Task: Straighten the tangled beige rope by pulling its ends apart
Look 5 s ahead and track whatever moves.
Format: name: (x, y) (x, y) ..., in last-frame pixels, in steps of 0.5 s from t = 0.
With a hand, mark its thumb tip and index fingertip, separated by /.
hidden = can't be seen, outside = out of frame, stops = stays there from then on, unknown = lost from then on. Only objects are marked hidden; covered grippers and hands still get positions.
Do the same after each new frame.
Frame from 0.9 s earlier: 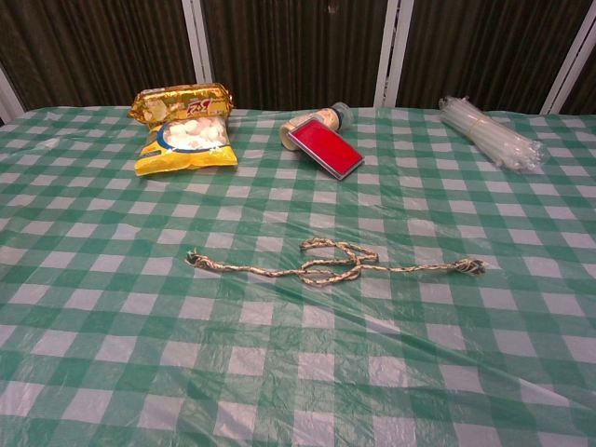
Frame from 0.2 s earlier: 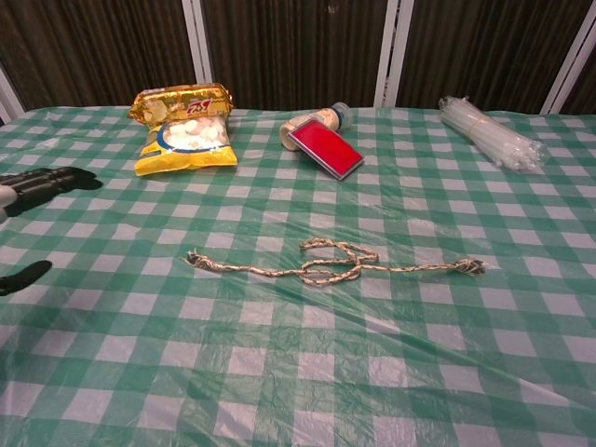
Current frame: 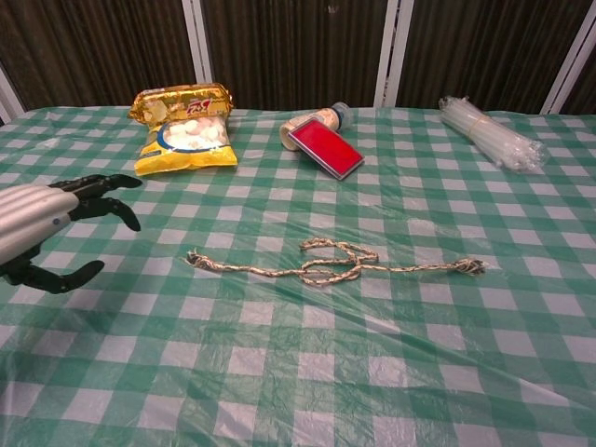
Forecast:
beige twisted rope: (336, 263) (336, 263) (336, 263) (336, 263) (332, 263) (324, 263) (319, 263) (316, 263) (315, 263) (318, 260) (332, 251)
left robot hand: (101, 264)/(138, 229) (174, 257)/(194, 241) (205, 265)/(220, 252) (205, 271)/(215, 263) (202, 267)/(207, 262) (191, 266)/(196, 261) (186, 266)/(190, 260) (182, 265)/(186, 260) (181, 266)/(185, 260) (166, 252)/(171, 247) (118, 226)/(124, 221)
right robot hand: outside outside outside outside outside (594, 272)/(572, 189) (508, 271)/(492, 236) (463, 275)/(453, 263) (456, 276)/(448, 269) (478, 252)/(472, 245) (557, 217)/(550, 210)

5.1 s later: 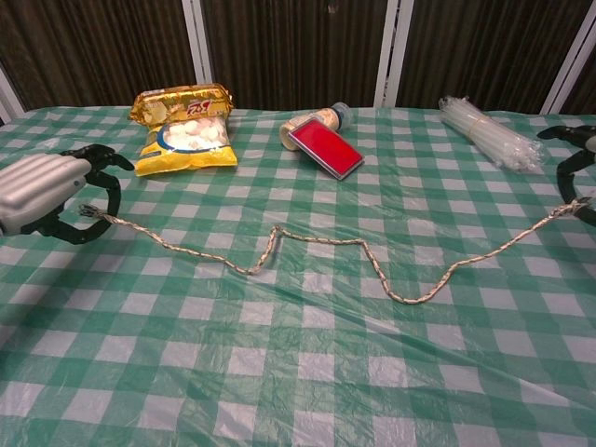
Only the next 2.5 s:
beige twisted rope: (335, 248) (326, 246) (340, 238) (343, 264) stops
left robot hand: (106, 221)/(112, 215) (58, 217)/(62, 211) (56, 228)/(61, 223) (67, 247)/(72, 241) (61, 236)/(83, 167) outside

